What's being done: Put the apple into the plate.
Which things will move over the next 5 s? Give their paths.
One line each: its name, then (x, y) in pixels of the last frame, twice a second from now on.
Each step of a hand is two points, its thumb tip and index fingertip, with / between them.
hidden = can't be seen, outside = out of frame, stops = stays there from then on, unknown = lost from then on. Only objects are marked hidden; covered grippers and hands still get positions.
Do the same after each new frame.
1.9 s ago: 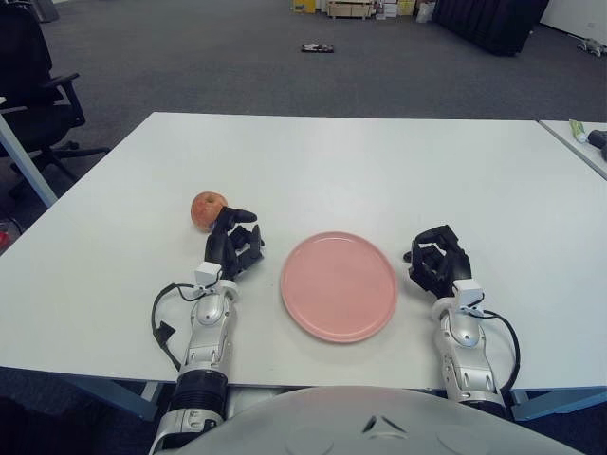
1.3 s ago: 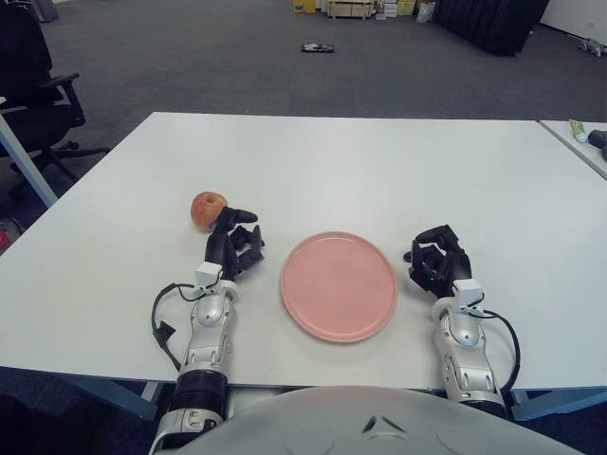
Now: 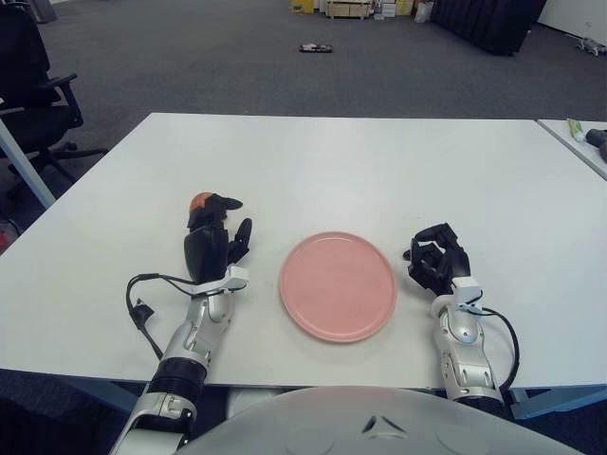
red apple: (209, 211) (209, 211) (209, 211) (209, 211) (209, 211) (211, 207) (212, 203) (217, 203) (221, 203) stops
left robot hand: (249, 220)/(241, 204) (252, 212)/(202, 166) (249, 208)/(185, 159) (248, 207)/(188, 152) (250, 218)/(210, 156) (249, 215)/(213, 156) (249, 213)/(216, 156) (248, 214)/(226, 170) (246, 214)/(236, 181) (246, 216)/(241, 187) (243, 219)/(245, 191)

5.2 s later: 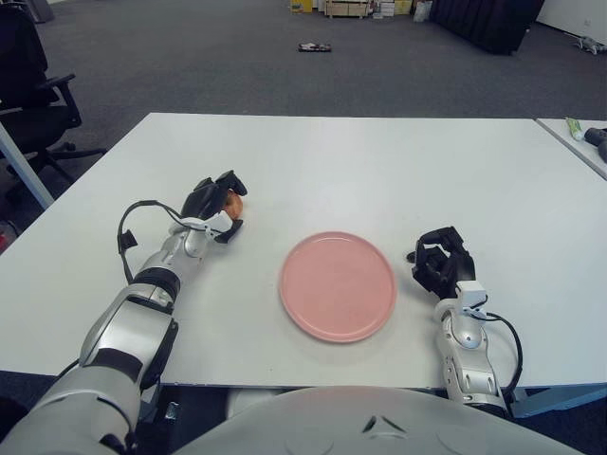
red apple: (224, 206) (221, 207) (221, 209) (227, 205) (241, 195) (261, 183) (292, 210) (326, 255) (337, 279) (341, 282) (343, 276)
left robot hand: (242, 221)/(246, 193) (239, 221)/(243, 194) (238, 222)/(241, 195) (244, 219)/(246, 191) (258, 211)/(260, 182) (277, 203)/(281, 172) (302, 233)/(315, 206) (326, 281)/(351, 262) (333, 306)/(363, 290) (337, 307)/(366, 292) (343, 302)/(370, 283)

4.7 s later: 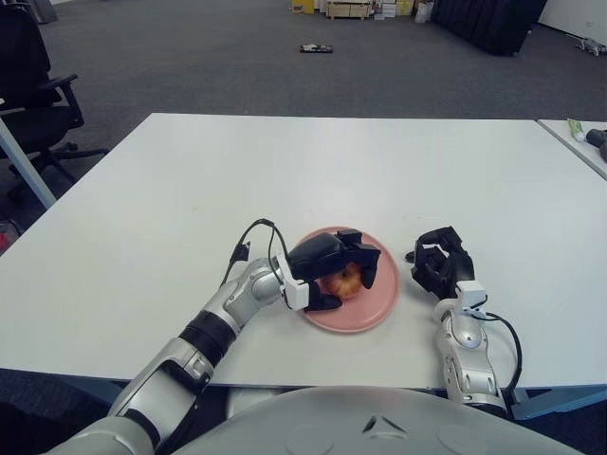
red apple: (342, 278) (344, 275) (346, 273) (345, 269) (342, 265) stops
left robot hand: (340, 302)/(368, 287) (345, 301)/(372, 280) (350, 300)/(375, 273) (345, 289)/(368, 247) (334, 272)/(352, 209) (320, 247)/(331, 170) (279, 199)/(274, 161) (262, 197)/(251, 183) (263, 209)/(255, 198) (261, 213)/(257, 205) (260, 217)/(260, 211)

